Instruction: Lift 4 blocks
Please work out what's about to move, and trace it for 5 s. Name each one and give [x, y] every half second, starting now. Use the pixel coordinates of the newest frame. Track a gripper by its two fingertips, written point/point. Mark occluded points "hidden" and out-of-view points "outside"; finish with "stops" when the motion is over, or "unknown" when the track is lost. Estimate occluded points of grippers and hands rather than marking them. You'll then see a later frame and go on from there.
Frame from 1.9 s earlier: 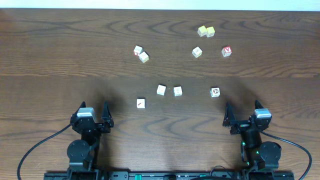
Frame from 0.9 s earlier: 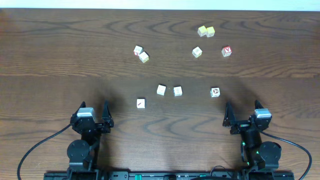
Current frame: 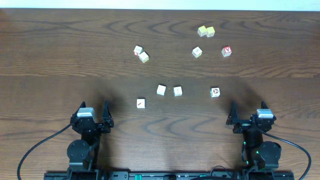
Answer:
robot's left gripper: [86, 103]/[106, 102] [99, 102]/[117, 103] [104, 98]/[123, 105] [111, 85]/[129, 85] [112, 102]/[132, 100] [98, 105]/[117, 99] [96, 105]/[116, 98] stops
robot's right gripper: [233, 102]/[261, 102] [218, 106]/[240, 99] [223, 106]/[248, 92] [208, 87]/[225, 75] [189, 97]/[212, 97] [204, 86]/[229, 87] [212, 82]/[228, 80] [210, 86]/[224, 85] [208, 91]/[221, 91] [210, 94]/[218, 93] [213, 96]/[219, 97]

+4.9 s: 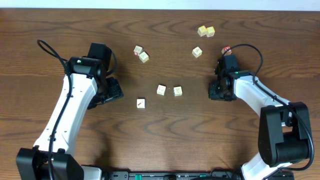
white block with faint letter: [178, 91] [178, 91] [178, 91] [178, 91] [178, 91] [178, 91] hidden [202, 93] stops
robot's right gripper: [212, 95]/[218, 96] [215, 97]/[220, 98] [213, 99]/[224, 99] [199, 82]/[214, 82] [171, 86]/[187, 83] [172, 91]/[184, 89] [177, 93]/[182, 92] [196, 96]/[202, 97] [196, 94]/[202, 94] [194, 98]/[206, 98] [180, 80]/[195, 81]

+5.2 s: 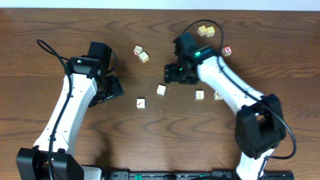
white block with faint drawing: [161, 90] [161, 90] [165, 92] [179, 95] [185, 97] stops
robot's left gripper: [98, 101]/[116, 93] [97, 101]/[116, 94] [97, 102]/[116, 95] [97, 102]/[116, 95] [97, 102]/[116, 95] [97, 102]/[116, 95] [97, 102]/[116, 95] [106, 100]/[125, 94] [123, 99]/[141, 95] [134, 105]/[151, 103] [136, 105]/[149, 104]
robot's right gripper: [165, 79]/[182, 81] [155, 90]/[170, 92] [163, 90]/[169, 90] [179, 95]/[185, 95] [182, 95]/[187, 95] [179, 93]/[188, 93] [174, 80]/[189, 79] [151, 94]/[173, 88] [214, 67]/[240, 71] [224, 75]/[250, 80] [224, 75]/[249, 80]

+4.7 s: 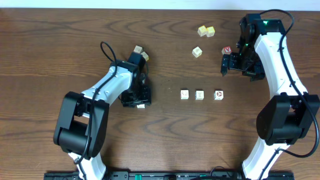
white block with ball picture: [218, 95] [218, 95] [218, 95] [218, 95] [218, 95] [218, 95] [218, 95] [218, 95] [212, 94] [205, 93] [203, 93]
white block with diagonal mark: [141, 103] [140, 104] [140, 104] [148, 101] [156, 96] hidden [162, 93] stops
robot's left gripper: [135, 106]/[149, 104] [137, 105]/[150, 105] [137, 103]/[144, 103] [144, 99]/[150, 98] [162, 95]/[168, 94] [160, 94]/[167, 94] [150, 92]/[162, 92] [146, 88]/[148, 87] [145, 92]/[146, 92] [144, 95]/[145, 94] [144, 95]/[145, 95]
robot's right gripper: [224, 75]/[249, 80] [224, 75]/[249, 80] [224, 75]/[250, 80] [220, 81]/[244, 86] [217, 88]/[241, 93] [217, 88]/[241, 93] [221, 88]/[244, 93] [232, 92]/[240, 94] [219, 98]/[223, 99] [209, 95]/[213, 96] [210, 95]/[214, 96]

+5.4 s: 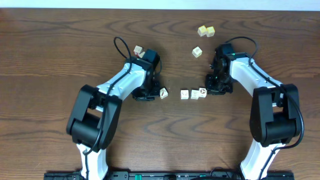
white block with ball picture: [202, 93] [201, 93] [199, 93] [194, 93] [192, 93] [191, 93] hidden hidden hidden hidden hidden
white block with faint letter: [195, 94] [193, 94] [192, 94] [187, 95] [185, 96] [185, 96] hidden hidden hidden hidden hidden
white block with faint drawing: [185, 94] [185, 94] [185, 94] [179, 95] [178, 96] [177, 96] [177, 96] hidden hidden hidden hidden
white block with diagonal mark: [163, 93] [166, 93] [168, 93] [170, 93] [170, 93] [170, 93] [170, 93] hidden hidden hidden hidden
robot's left gripper: [151, 99]/[152, 99] [158, 94]/[159, 94] [162, 95]/[163, 95] [166, 97]/[166, 97] [162, 101]/[162, 101] [142, 102]/[142, 102] [104, 94]/[105, 94] stops
robot's right gripper: [209, 93]/[212, 93] [206, 93]/[209, 93] [204, 93]/[206, 93] [197, 94]/[200, 94] [196, 95]/[199, 95] [203, 106]/[203, 106] [175, 110]/[175, 110] [176, 108]/[176, 108] [178, 105]/[178, 105] [176, 102]/[176, 102] [177, 101]/[177, 101]

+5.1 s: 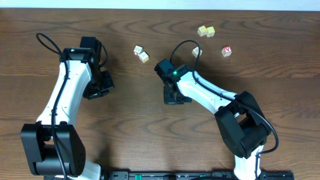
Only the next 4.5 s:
robot's right gripper: [177, 101]/[177, 101] [187, 102]/[187, 102] [185, 107]/[185, 107] [184, 104]/[184, 104] [184, 102]/[184, 102] [183, 106]/[183, 106] [177, 105]/[177, 105] [178, 103]/[178, 103] [178, 101]/[178, 101] [177, 100]/[177, 100]

